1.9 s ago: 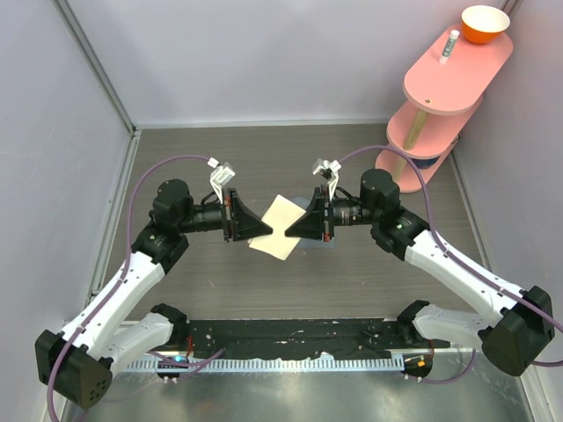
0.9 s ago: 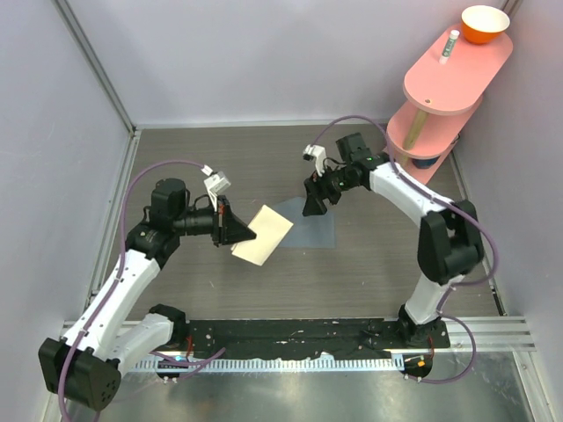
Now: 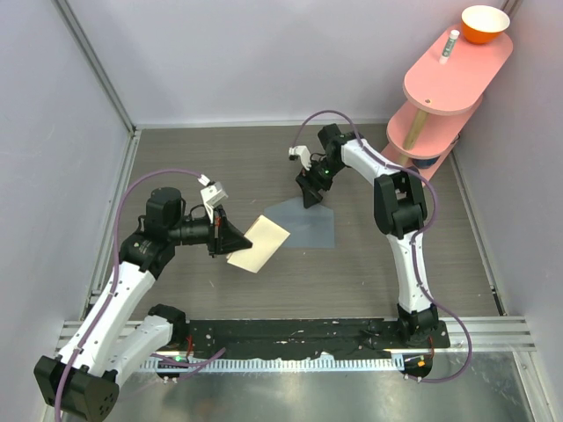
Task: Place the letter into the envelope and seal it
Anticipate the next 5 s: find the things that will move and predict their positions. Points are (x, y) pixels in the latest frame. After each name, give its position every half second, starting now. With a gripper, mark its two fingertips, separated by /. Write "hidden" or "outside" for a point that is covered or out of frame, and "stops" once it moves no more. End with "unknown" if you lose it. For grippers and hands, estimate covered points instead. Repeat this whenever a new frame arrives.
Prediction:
cream folded letter: (259, 244) (259, 243) (256, 239) (254, 243) (256, 247) (259, 248) (259, 249) (261, 249) (266, 253) (268, 258) (269, 266)
blue-grey envelope: (299, 225) (299, 227) (290, 242) (279, 255) (270, 261) (268, 266) (268, 267) (268, 267) (267, 269) (268, 272) (277, 277)
left gripper: (252, 244)/(251, 246) (254, 244)/(252, 246) (249, 239)/(247, 241) (248, 240)/(247, 243) (254, 242)/(253, 244) (259, 244)/(258, 246) (261, 244)/(259, 246) (262, 244)/(260, 247) (264, 248)/(262, 250) (266, 253)/(264, 256) (264, 260)/(262, 262)
right gripper: (305, 207)/(320, 201) (303, 214)/(309, 211) (294, 228)/(297, 227) (282, 239)/(285, 239) (273, 242)/(276, 242) (274, 243)/(277, 243) (276, 244)/(279, 244) (278, 244)/(280, 244) (280, 247)/(282, 247) (280, 248)/(283, 248) (285, 255)/(287, 255)

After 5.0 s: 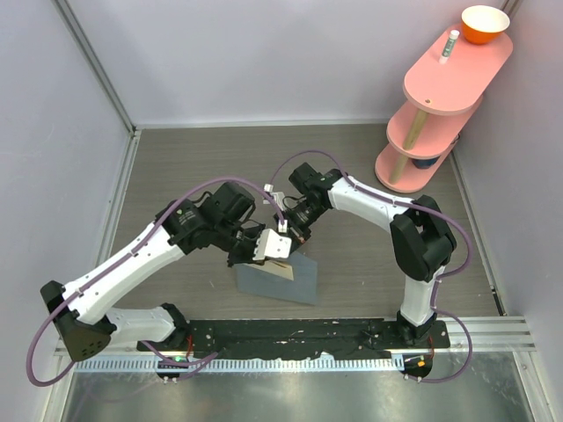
cream folded letter: (269, 266) (270, 271) (270, 270) (275, 275) (271, 273) (274, 271) (272, 277) hidden (274, 283) (275, 286) (276, 287)
blue-grey envelope: (278, 277) (281, 278) (285, 280) (288, 281) (283, 279) (278, 277) (275, 279) (273, 280) (274, 284) stops
left gripper: (264, 260)/(262, 263) (266, 265)/(264, 268) (263, 266)/(261, 268) (267, 272)/(266, 275) (264, 272)/(262, 274) (266, 270)/(265, 273) (267, 277)/(266, 280) (268, 281)/(266, 284) stops
right gripper: (285, 256)/(288, 256) (286, 265)/(289, 265) (288, 267)/(290, 267) (287, 271)/(289, 271) (287, 267)/(289, 267) (283, 263)/(285, 263) (278, 265)/(281, 265) stops

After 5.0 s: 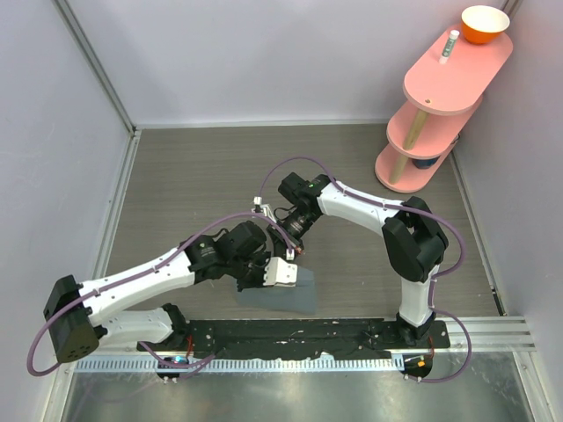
cream folded letter: (276, 288) (279, 272) (283, 235) (287, 219) (285, 223) stops
blue-grey envelope: (275, 288) (279, 271) (286, 232) (288, 219) (286, 222) stops
green and white glue stick: (449, 47) (449, 47) (449, 47) (449, 47) (449, 47) hidden (449, 47) (449, 47) (449, 47) (439, 47) (426, 47)
small white glue cap: (443, 60) (443, 60) (443, 60) (443, 60) (443, 60) hidden (443, 60) hidden hidden hidden (411, 61)
left gripper: (268, 283)/(267, 286) (265, 264)/(264, 276) (252, 227)/(252, 245) (244, 226)/(231, 219) (242, 222)/(227, 215) (242, 218)/(225, 212) (242, 219)/(225, 213) (242, 219)/(225, 213) (243, 220)/(227, 214) (244, 218)/(227, 212) (244, 215)/(228, 209)
right gripper: (277, 268)/(280, 268) (281, 254)/(284, 254) (292, 220)/(296, 220) (299, 195)/(311, 199) (308, 142)/(322, 153) (390, 55)/(400, 79) (443, 57)/(447, 75) (440, 61)/(444, 79) (437, 60)/(441, 77) (427, 57)/(431, 71) (414, 54)/(419, 63)

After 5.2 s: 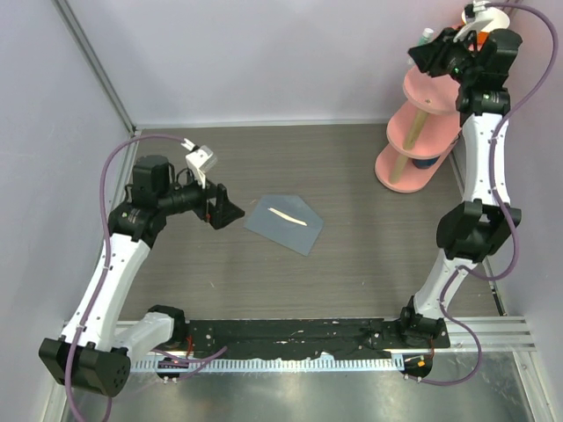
green and white glue stick: (420, 47) (311, 94) (283, 132) (266, 158) (266, 163) (267, 165) (268, 169) (268, 168) (267, 165) (282, 136) (309, 117)
small white glue cap: (411, 61) (304, 113) (279, 151) (264, 176) (264, 180) (265, 181) (266, 184) (265, 183) (264, 181) (264, 194) hidden
left gripper: (245, 214)/(228, 207) (238, 173)/(250, 194) (254, 174)/(262, 190) (263, 176)/(270, 188) (265, 179)/(270, 187) (267, 184)/(269, 187) (267, 187)/(270, 191) (267, 186)/(269, 191) (267, 184)/(269, 189) (267, 198)/(269, 202) (240, 223)/(238, 226)
right gripper: (408, 52)/(413, 59) (298, 103)/(302, 107) (272, 140)/(275, 143) (257, 166)/(259, 168) (257, 170)/(260, 173) (258, 171)/(260, 174) (258, 171)/(260, 174) (258, 169)/(260, 172) (256, 166)/(259, 168) (272, 137)/(275, 139) (298, 117)/(301, 120)

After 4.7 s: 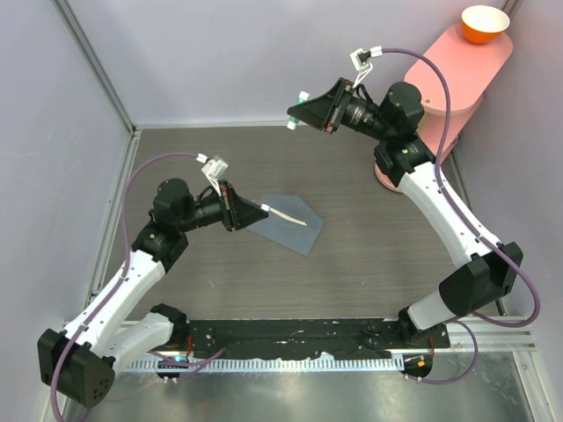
green and white glue stick: (297, 111) (320, 123) (320, 132) (319, 140) (319, 142) (319, 143) (317, 149) (303, 182) (296, 197) (289, 211) (282, 224)
small white glue cap: (265, 208) hidden hidden hidden (197, 222) stops
left gripper: (267, 212)/(268, 215) (214, 235)/(210, 235) (210, 230)/(205, 230) (206, 225)/(200, 224) (210, 230)/(194, 224) (212, 231)/(191, 222) (213, 226)/(193, 218) (224, 197)/(209, 191) (243, 205)/(232, 202) (261, 212)/(255, 212) (278, 219)/(276, 222)
right gripper: (287, 111)/(290, 113) (309, 123)/(312, 126) (309, 132)/(312, 135) (309, 141)/(312, 144) (309, 143)/(312, 145) (309, 143)/(312, 146) (307, 150)/(310, 152) (295, 186)/(297, 188) (288, 202)/(292, 203) (281, 218)/(286, 217) (276, 233)/(282, 230)

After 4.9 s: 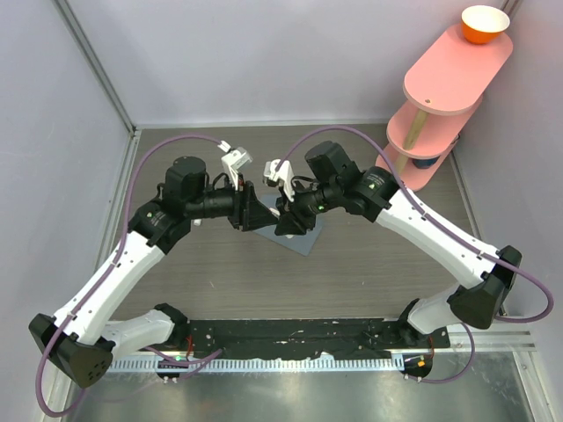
green and white glue stick: (282, 224) (281, 222) (278, 218) (281, 215) (280, 219) (276, 238) (271, 258) (282, 231) (283, 221) (283, 225) (281, 231)
left gripper: (278, 219)/(275, 222) (275, 217)/(273, 220) (269, 212)/(268, 216) (273, 210)/(271, 214) (271, 213)/(270, 217) (263, 228)/(262, 240) (259, 248)/(254, 258) (244, 214)/(240, 257) (260, 223)/(248, 228) (272, 224)/(260, 224) (271, 229)/(266, 231)
right gripper: (275, 233)/(281, 230) (277, 230)/(286, 228) (278, 223)/(293, 222) (275, 220)/(283, 219) (273, 225)/(280, 223) (270, 244)/(274, 242) (267, 264)/(270, 261) (277, 236)/(281, 233) (278, 228)/(281, 225) (275, 232)/(279, 229) (272, 238)/(276, 235)

